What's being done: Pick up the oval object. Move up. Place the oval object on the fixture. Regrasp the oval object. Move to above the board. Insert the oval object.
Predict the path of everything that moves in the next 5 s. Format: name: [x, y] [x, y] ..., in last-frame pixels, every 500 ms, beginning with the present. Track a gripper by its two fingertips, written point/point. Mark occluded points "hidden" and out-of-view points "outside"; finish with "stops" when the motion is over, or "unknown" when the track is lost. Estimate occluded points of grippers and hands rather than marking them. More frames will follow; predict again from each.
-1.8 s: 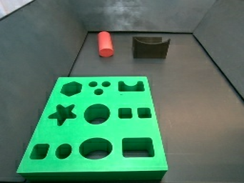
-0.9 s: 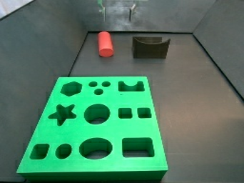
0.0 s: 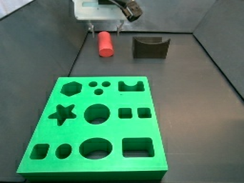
red oval peg: [105, 44] [105, 44] [104, 44] [104, 39] [104, 35] [105, 30] [104, 19] [104, 5] [106, 2] [117, 8] [129, 11]
gripper: [117, 38]/[96, 38] [116, 45]/[96, 46] [110, 47]/[101, 47] [109, 47]/[100, 47] [111, 42]/[102, 43] [111, 33]/[101, 33] [111, 22]/[101, 22] [110, 8]/[99, 9] [113, 3]/[102, 4] [124, 11]/[113, 12] [137, 16]/[125, 17]

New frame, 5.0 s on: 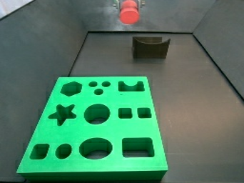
red oval peg: [129, 11] [145, 5] [152, 1] [152, 8] [152, 16] [152, 25] [152, 37] stops
gripper: [137, 16]/[125, 17] [150, 9]/[138, 11] [159, 5]/[147, 6] [161, 5]/[149, 5] [160, 12]/[148, 12] [158, 31]/[147, 31] [158, 41]/[148, 40] [164, 42]/[142, 41] [169, 25]/[144, 25] [169, 11]/[143, 11] [154, 11]/[128, 12]

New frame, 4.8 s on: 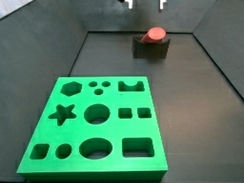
gripper: [160, 11]/[134, 11] [146, 11]/[120, 12] [132, 34]/[107, 32] [130, 42]/[109, 35] [127, 44]/[113, 32] [124, 45]/[118, 29] [122, 46]/[121, 27] [130, 45]/[130, 26] [140, 46]/[139, 26] [147, 46]/[147, 26] [154, 46]/[153, 26]

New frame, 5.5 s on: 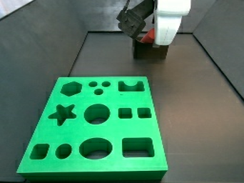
red oval peg: [151, 38] [151, 38] [151, 38] [151, 38] [151, 38] [151, 38] [151, 36] [150, 31] [150, 26] [147, 14] [146, 2]
gripper: [157, 46]/[155, 26] [157, 46]/[155, 26] [157, 46]/[155, 26] [157, 46]/[155, 26] [157, 46]/[155, 26] [157, 46]/[155, 26] [157, 46]/[155, 26] [157, 46]/[155, 26] [153, 25]/[153, 17] [151, 6]/outside outside

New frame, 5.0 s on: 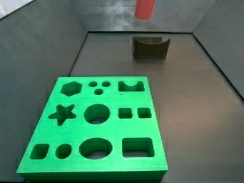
red oval peg: [146, 2] [129, 2] [113, 2] [108, 2] [110, 4] [113, 5] [112, 15] [103, 20] [94, 21] [84, 23] [74, 31]

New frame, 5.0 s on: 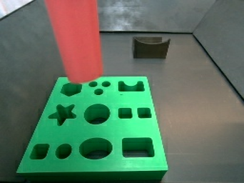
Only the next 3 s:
red oval peg: [74, 31] [63, 45] [60, 60] [72, 79] [80, 100] [84, 110] [86, 113]
gripper: outside [62, 25]/[63, 15] [65, 54]/[68, 38] [78, 77]/[79, 59] [82, 101]/[83, 81] [89, 112]/[89, 91] [95, 115]/[96, 95]

